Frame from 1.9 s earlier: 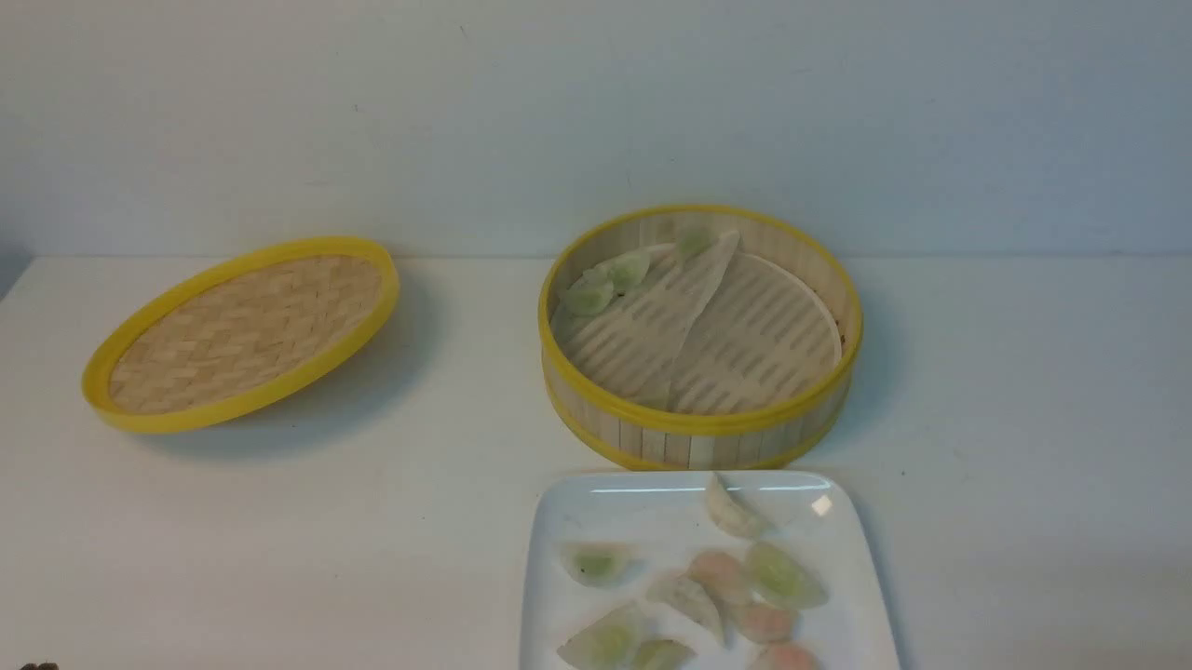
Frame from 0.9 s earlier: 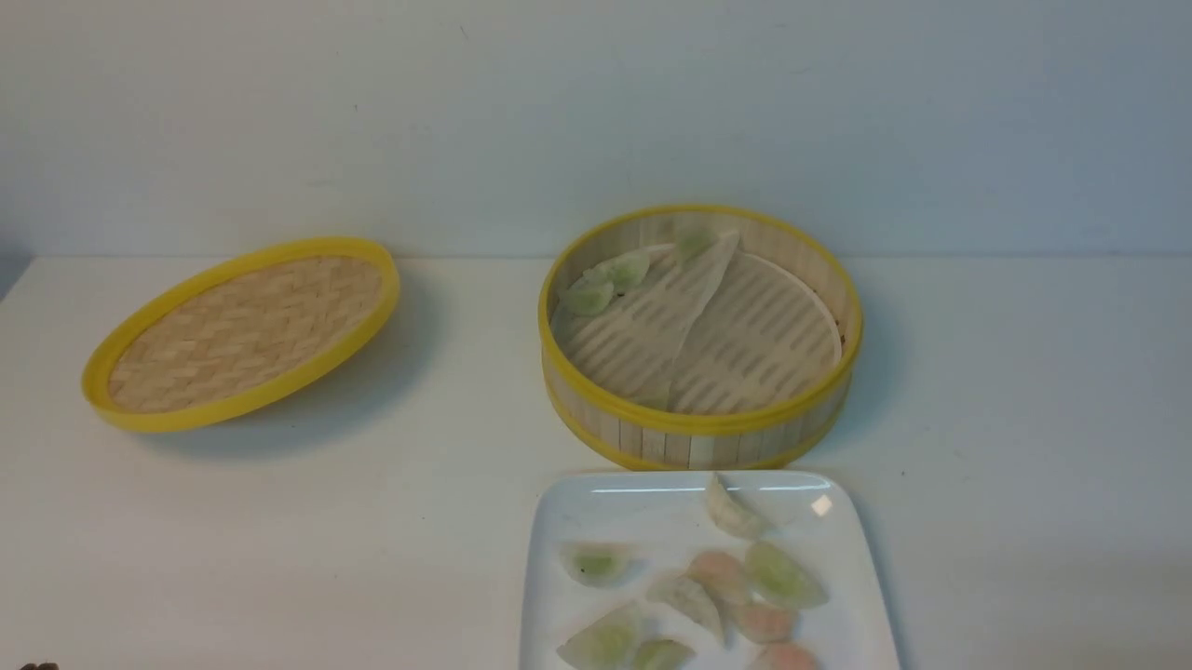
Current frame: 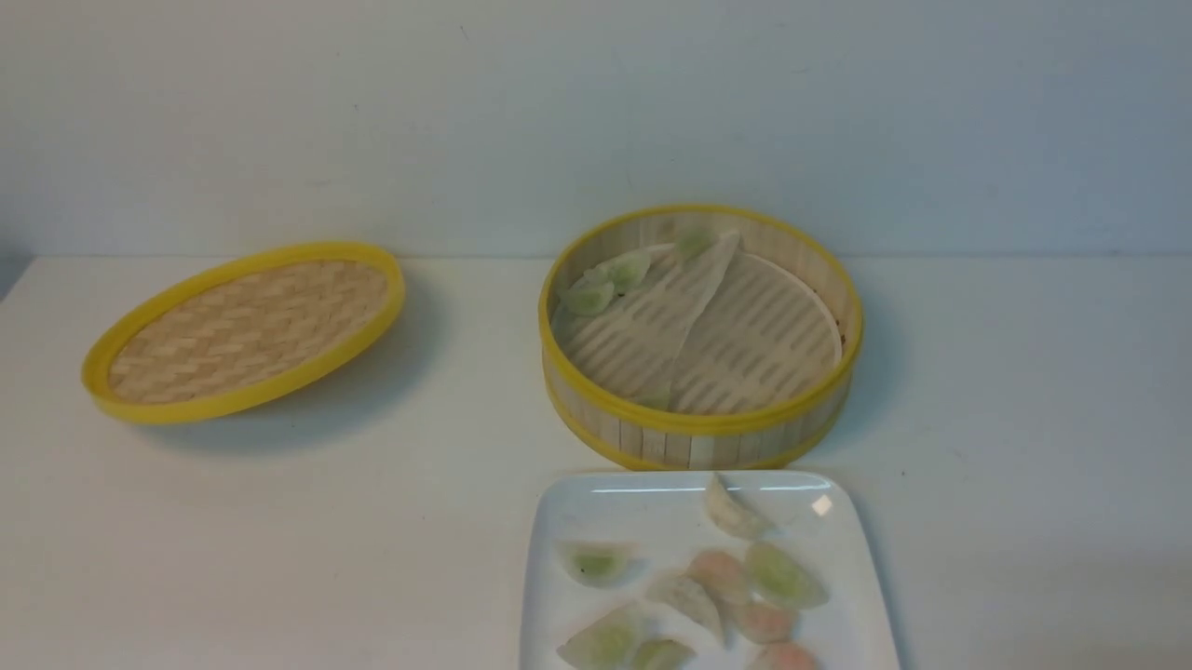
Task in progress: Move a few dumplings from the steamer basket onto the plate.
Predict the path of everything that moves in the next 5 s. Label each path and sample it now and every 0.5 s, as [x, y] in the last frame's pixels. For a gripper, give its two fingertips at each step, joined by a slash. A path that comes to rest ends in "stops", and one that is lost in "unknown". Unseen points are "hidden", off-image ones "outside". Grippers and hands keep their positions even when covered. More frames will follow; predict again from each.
green dumpling: [589, 296] [589, 296] [589, 296] [589, 296] [589, 296] [589, 295] [592, 292] [595, 289] [603, 280] [629, 249] [574, 493]
robot's left gripper: outside outside outside [224, 364]/[224, 364] [543, 250]/[543, 250] [625, 268]/[627, 271] [606, 283]/[629, 320] [608, 302]/[617, 316] [651, 256]/[657, 265] [662, 242]/[670, 248] [589, 567]/[600, 576]

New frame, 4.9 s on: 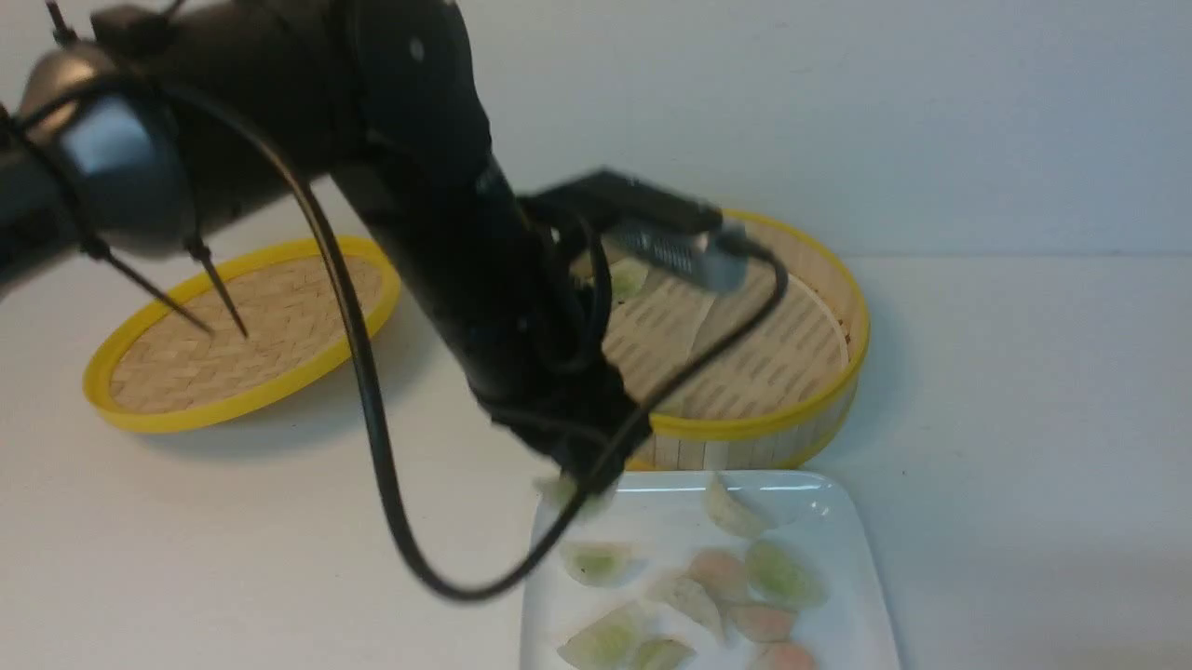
green dumpling: [574, 493] hidden hidden [561, 666] [561, 666] [561, 666] [561, 666] hidden hidden hidden hidden
green dumpling: [618, 283] [618, 283] [618, 283] [618, 283] [618, 283] hidden hidden hidden [621, 317] stops
bamboo steamer basket: [708, 341] [708, 341] [707, 341] [706, 341] [706, 341] [706, 341] [706, 341] [703, 374] [697, 403] [689, 413] [689, 411]
white square plate: [708, 588] [708, 588] [708, 588] [708, 588] [708, 588] [708, 588] [708, 588] [698, 620] [690, 648] stops
robot's left gripper: [597, 471]/[609, 478] outside [686, 440]/[699, 449] [675, 251]/[676, 252] [651, 254]/[679, 287] [603, 241]/[629, 277] [595, 253]/[623, 287] [604, 267]/[609, 274] [598, 283]/[601, 286] [604, 275]/[608, 280] [616, 263]/[645, 301]

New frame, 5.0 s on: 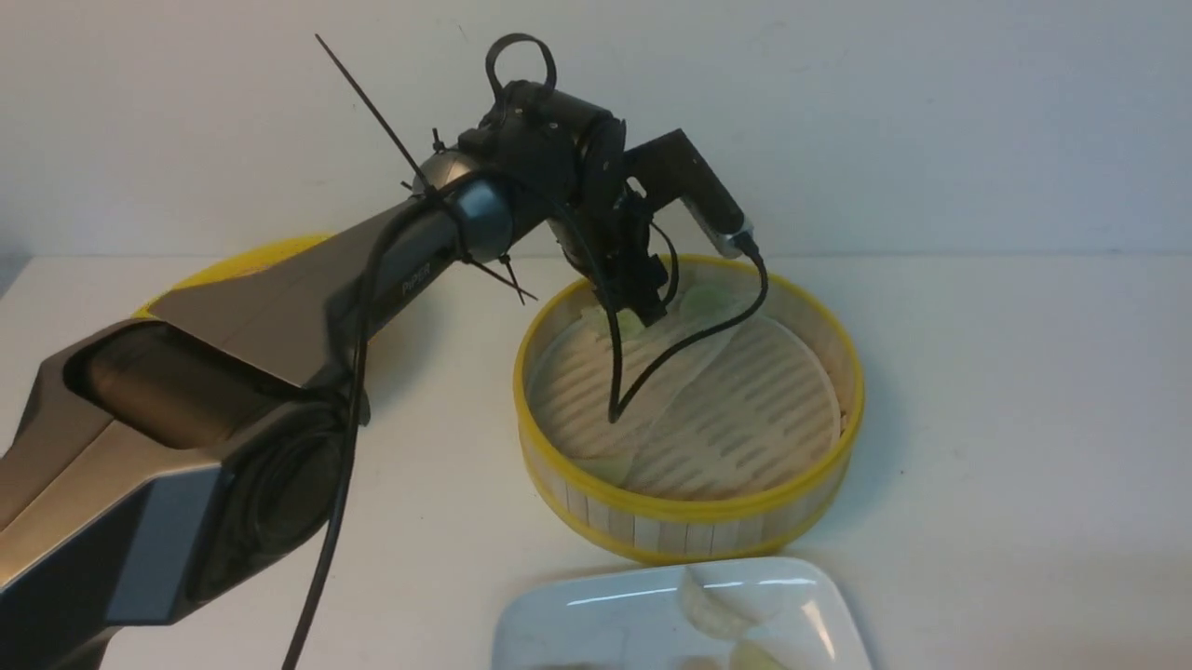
green dumpling: [618, 322] [617, 323] [617, 324] [615, 383] [624, 531] [625, 613] [626, 635] [633, 641] [635, 627] [628, 557] [630, 532]
bamboo steamer basket: [689, 411] [689, 411] [689, 411] [689, 411] [689, 410] [689, 409] [690, 409] [692, 408] [695, 398] [697, 357] [694, 343]
white square plate: [687, 657] [687, 657] [687, 657] [687, 657] [687, 657] [687, 657] [687, 657] [687, 657] [687, 649] [670, 601] [663, 589]
robot's left gripper: [616, 263]/[645, 301] [637, 277]/[664, 318] [640, 306]/[657, 330] [600, 250]/[622, 277] [637, 469]/[665, 493] [655, 621]/[681, 647] [661, 627]/[687, 652] [662, 622]/[693, 651] [661, 597]/[690, 627] [653, 531]/[679, 563] [648, 493]/[676, 523]

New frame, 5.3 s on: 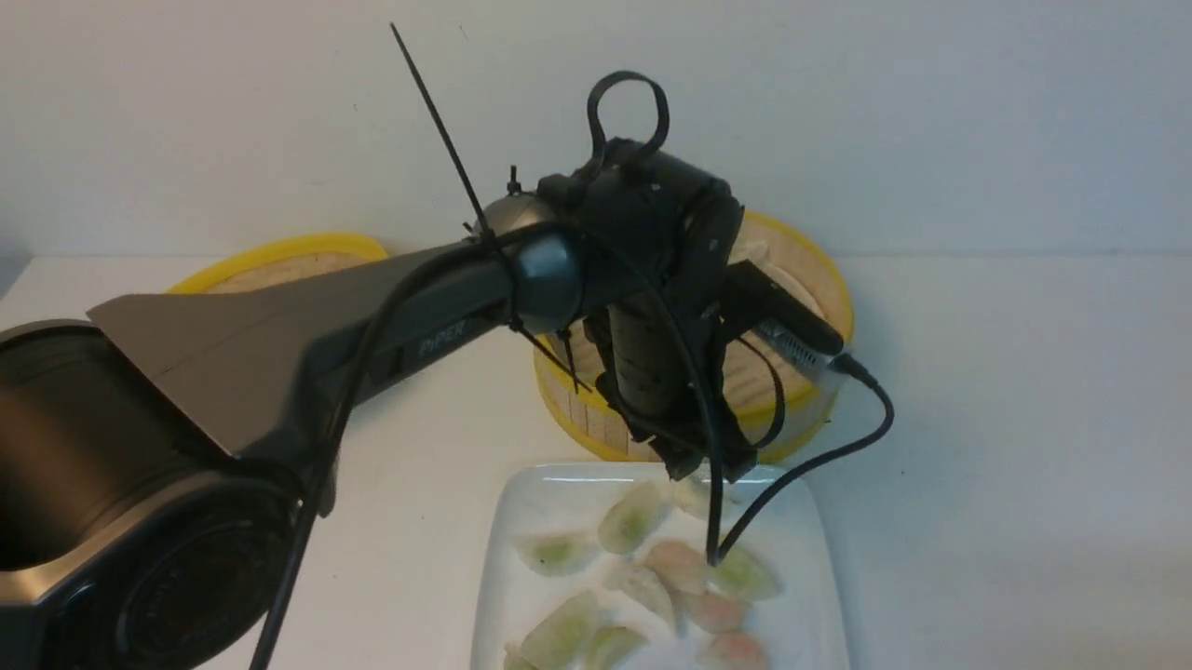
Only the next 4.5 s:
robot's left gripper: [656, 450]/[688, 479] [688, 338]/[694, 342] [451, 119]/[451, 119] [161, 331]/[161, 331] [63, 447]/[63, 447] [57, 541]/[57, 541] outside stops

